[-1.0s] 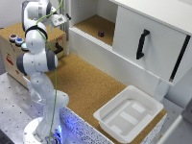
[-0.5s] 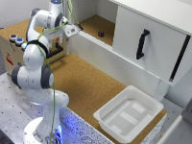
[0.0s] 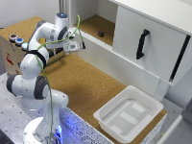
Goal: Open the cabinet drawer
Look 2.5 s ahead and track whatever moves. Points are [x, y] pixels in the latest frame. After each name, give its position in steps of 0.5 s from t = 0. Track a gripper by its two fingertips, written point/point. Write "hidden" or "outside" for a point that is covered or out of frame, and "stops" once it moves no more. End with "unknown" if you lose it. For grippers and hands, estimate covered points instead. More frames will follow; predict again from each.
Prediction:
gripper: [67, 50]/[56, 51] [70, 59]/[60, 56] [71, 61]/[61, 56] [71, 61]/[61, 56] [66, 57]/[57, 51] [61, 56]/[53, 49]

